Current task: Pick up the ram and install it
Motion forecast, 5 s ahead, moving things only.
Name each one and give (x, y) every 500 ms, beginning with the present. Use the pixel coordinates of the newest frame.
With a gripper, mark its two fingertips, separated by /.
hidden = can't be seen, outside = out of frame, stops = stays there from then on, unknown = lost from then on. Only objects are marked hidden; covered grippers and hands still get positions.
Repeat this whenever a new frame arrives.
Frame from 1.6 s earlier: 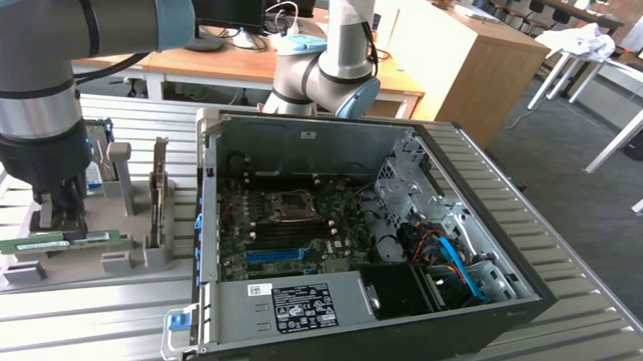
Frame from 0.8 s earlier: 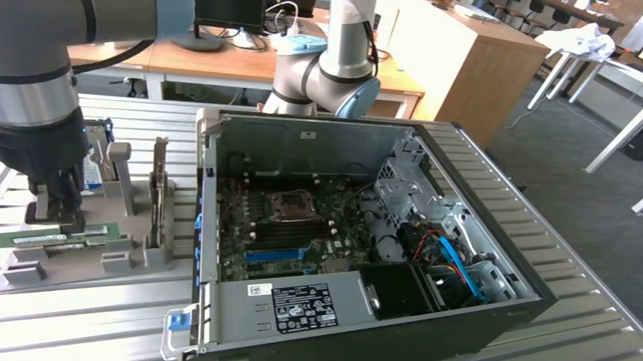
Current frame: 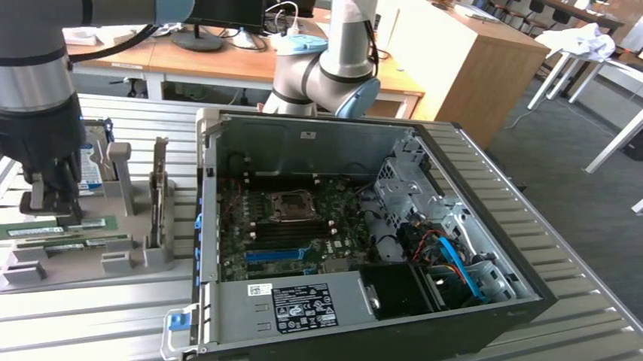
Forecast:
green RAM stick: (50, 226) (48, 219) (45, 214) (43, 209) (41, 204) (39, 198) (38, 193) (35, 187) (33, 180) (31, 173) (27, 166)
gripper: (72, 220)/(71, 222) (69, 214)/(69, 215) (67, 209)/(67, 210) (66, 203)/(65, 205) (64, 199)/(63, 200) (62, 192)/(61, 194) (59, 186)/(59, 187) (57, 179)/(57, 181) (55, 172)/(54, 174) (53, 165)/(52, 166) (50, 158)/(50, 159)

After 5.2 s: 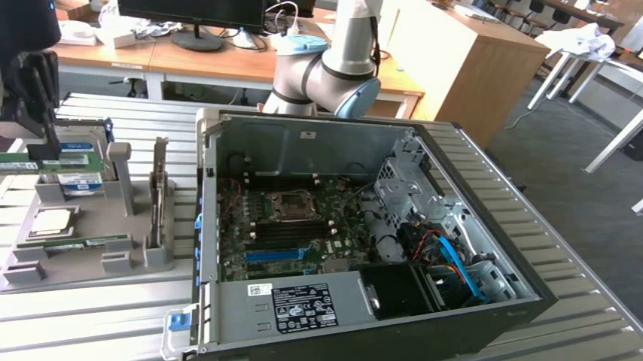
green RAM stick: (26, 163) (24, 158) (23, 155) (23, 154) (30, 155) (37, 155) (44, 155) (54, 156) (64, 156) (74, 156) (89, 156)
gripper: (49, 155)/(49, 157) (47, 150)/(47, 151) (46, 147)/(46, 148) (46, 147)/(46, 148) (51, 147)/(50, 148) (60, 147)/(60, 148) (70, 147)/(70, 149) (80, 148)/(79, 149) (91, 148)/(91, 149) (102, 149)/(101, 150) (112, 149)/(112, 150)

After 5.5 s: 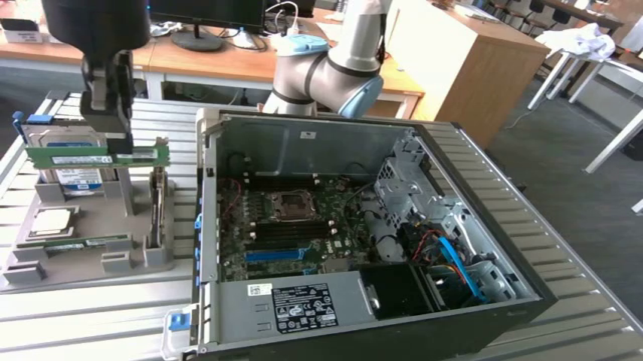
green RAM stick: (98, 156) (111, 157) (119, 157) (129, 158) (140, 158) (152, 158) (164, 158) (173, 158) (182, 159) (194, 159) (203, 159)
gripper: (123, 149)/(122, 150) (132, 150)/(132, 151) (141, 150)/(141, 151) (151, 150)/(151, 151) (161, 151)/(161, 152) (171, 151)/(171, 152) (181, 151)/(181, 152) (191, 152)/(192, 153) (201, 152)/(201, 153) (212, 152)/(212, 153) (222, 153)/(222, 154)

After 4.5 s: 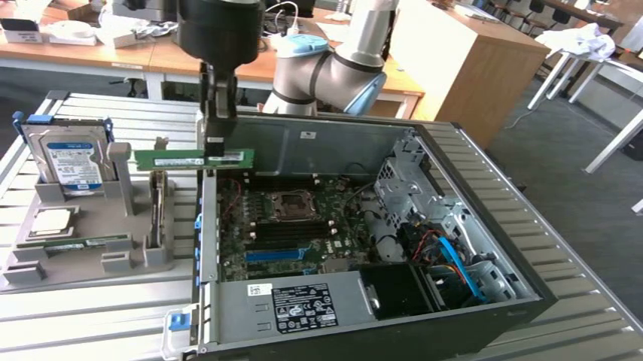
green RAM stick: (194, 159) (203, 159) (213, 160) (223, 160) (234, 161) (246, 161) (257, 162) (265, 163) (274, 163) (282, 163) (291, 164)
gripper: (212, 152)/(212, 153) (222, 153)/(222, 154) (232, 153)/(232, 154) (241, 154)/(242, 155) (251, 154)/(252, 155) (262, 155)/(263, 156) (273, 155)/(273, 156) (282, 156)/(283, 157) (291, 157)/(292, 158) (300, 157)/(300, 158) (308, 158)/(308, 159)

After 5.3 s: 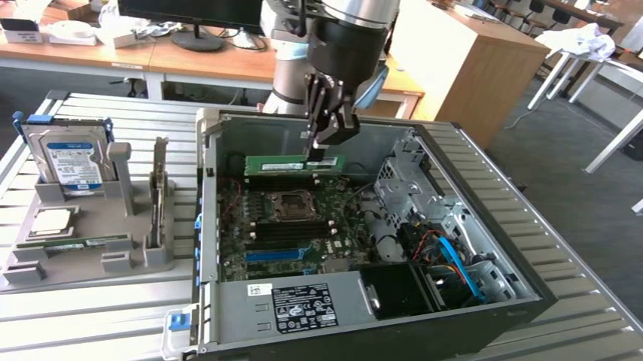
green RAM stick: (295, 164) (302, 165) (308, 165) (311, 165) (313, 165) (314, 165) (316, 165) (316, 165) (316, 163) (315, 161) (314, 158)
gripper: (312, 158)/(313, 159) (319, 158)/(319, 159) (325, 159)/(325, 160) (331, 160)/(332, 161) (334, 160)/(335, 161) (334, 160)/(335, 161) (334, 160)/(335, 161) (334, 160)/(335, 161) (334, 158)/(334, 159) (333, 155)/(333, 156) (331, 152)/(332, 153)

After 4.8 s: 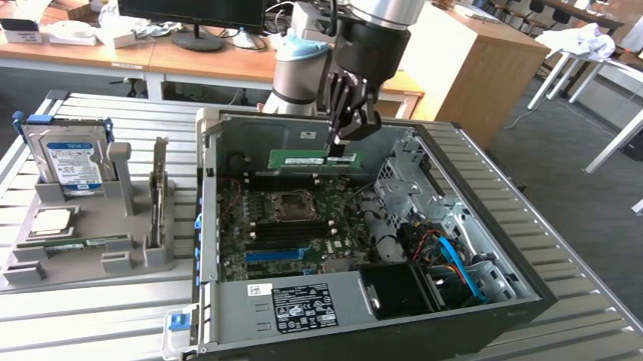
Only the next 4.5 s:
green RAM stick: (314, 159) (313, 156) (312, 152) (310, 148) (310, 147) (309, 146) (309, 148) (309, 153) (308, 158) (307, 163)
gripper: (332, 154)/(332, 155) (331, 151)/(331, 152) (329, 148)/(330, 148) (328, 144)/(328, 145) (327, 141)/(327, 142) (327, 141)/(327, 142) (326, 143)/(327, 144) (325, 148)/(325, 149) (324, 153)/(324, 154) (322, 158)/(323, 159)

